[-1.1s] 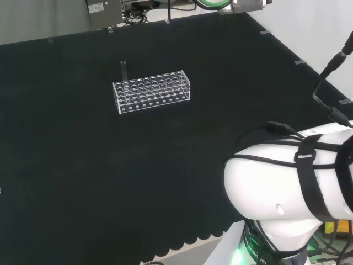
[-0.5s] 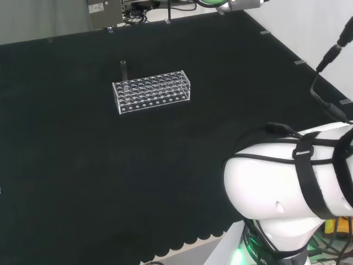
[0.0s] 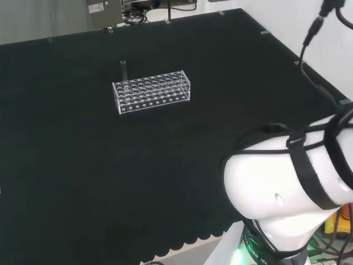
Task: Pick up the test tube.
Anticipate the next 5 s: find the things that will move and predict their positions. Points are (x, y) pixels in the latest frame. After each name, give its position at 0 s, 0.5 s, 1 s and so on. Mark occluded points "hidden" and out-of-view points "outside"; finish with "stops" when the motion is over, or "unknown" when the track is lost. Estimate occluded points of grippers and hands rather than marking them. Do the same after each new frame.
robot's hand: outside outside outside outside (123, 14) (116, 30) (119, 45) (124, 57) (128, 63) (132, 68) (130, 67)

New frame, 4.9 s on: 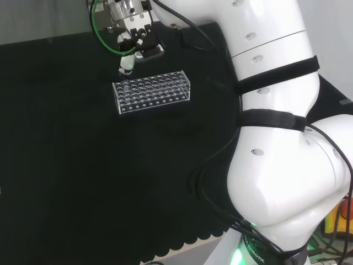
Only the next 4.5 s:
clear glass test tube: (125, 80) (125, 80) (125, 80) (125, 80) (125, 81) (123, 78) (124, 82) (124, 70) (128, 54) (129, 43)
robot's hand: (131, 68) (125, 66) (124, 68) (122, 64) (127, 72) (121, 55) (127, 70) (126, 53) (128, 35) (131, 19)

